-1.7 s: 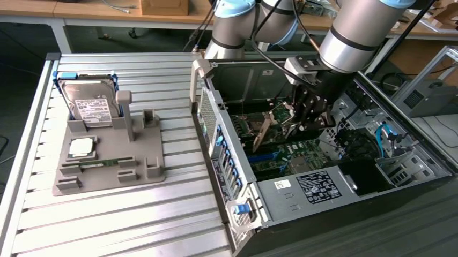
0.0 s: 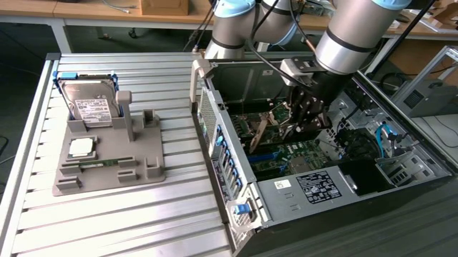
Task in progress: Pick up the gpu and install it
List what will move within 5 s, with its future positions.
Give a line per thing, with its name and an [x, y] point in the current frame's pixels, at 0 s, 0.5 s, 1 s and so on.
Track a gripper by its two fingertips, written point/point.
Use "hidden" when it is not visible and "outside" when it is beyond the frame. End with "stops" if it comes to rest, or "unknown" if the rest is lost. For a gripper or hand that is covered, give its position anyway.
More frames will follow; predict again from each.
gripper: [289, 128]/[292, 134] [288, 128]/[291, 134] [287, 129]/[290, 135] [286, 129]/[289, 135] [285, 130]/[288, 135] [284, 130]/[287, 136] [284, 130]/[287, 136] [283, 130]/[286, 136] [282, 131]/[285, 137] stops

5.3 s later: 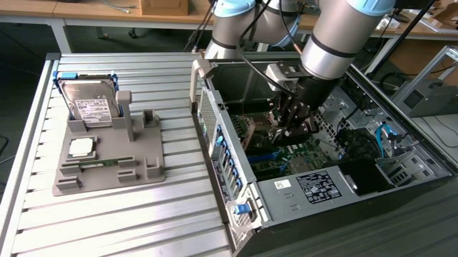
black graphics card with metal bracket: [276, 139] [275, 140] [274, 140] [273, 141] [272, 141] [271, 142] [270, 142] [269, 143] stops
gripper: [278, 132]/[281, 138] [277, 132]/[280, 138] [276, 133]/[279, 139] [274, 133]/[277, 139] [273, 134]/[276, 140] [271, 134]/[273, 140] [270, 135]/[273, 141] [270, 136]/[273, 142] [269, 136]/[272, 142] stops

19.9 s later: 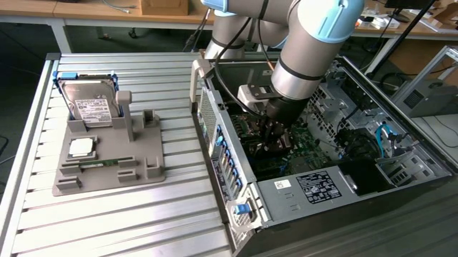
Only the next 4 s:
gripper: [257, 146]/[260, 152] [257, 146]/[260, 152] [257, 147]/[260, 153] [257, 147]/[260, 153] [257, 147]/[260, 153] [256, 143]/[261, 156] [255, 142]/[262, 157] [257, 139]/[263, 154] [259, 133]/[267, 148]

